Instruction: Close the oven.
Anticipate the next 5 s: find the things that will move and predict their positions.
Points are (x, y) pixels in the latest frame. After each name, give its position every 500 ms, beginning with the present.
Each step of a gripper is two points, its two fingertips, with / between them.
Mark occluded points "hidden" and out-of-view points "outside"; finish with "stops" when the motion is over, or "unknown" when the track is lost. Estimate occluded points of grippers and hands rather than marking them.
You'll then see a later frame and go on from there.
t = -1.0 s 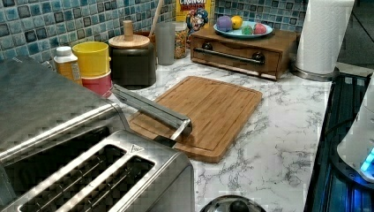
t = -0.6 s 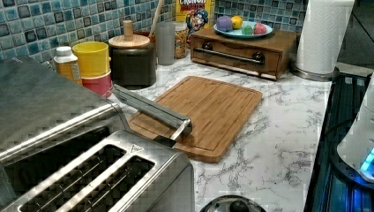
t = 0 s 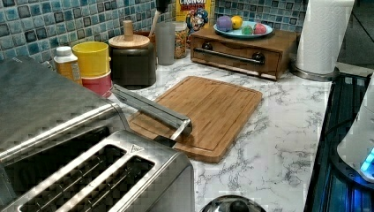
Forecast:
toaster oven door with gray handle: (137, 121) (137, 121) (137, 121) (137, 121) (137, 121) (137, 121) (137, 121) (137, 120) (136, 118) (126, 110) (112, 104)
black robot gripper: (159, 11)/(162, 12) (165, 36)/(169, 39) (161, 57)/(165, 60) (163, 75)/(166, 78) (164, 93)/(168, 96) (155, 102)/(159, 105) (153, 104)/(157, 107) (153, 102)/(157, 105) (151, 98)/(156, 101) (136, 81)/(142, 84) (108, 71)/(113, 74)

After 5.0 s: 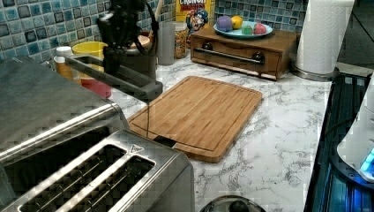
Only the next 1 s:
toaster oven door with gray handle: (112, 104) (97, 105) (97, 105)
black robot gripper: (108, 71)/(113, 74) (78, 73)/(83, 75) (69, 60)/(74, 61)

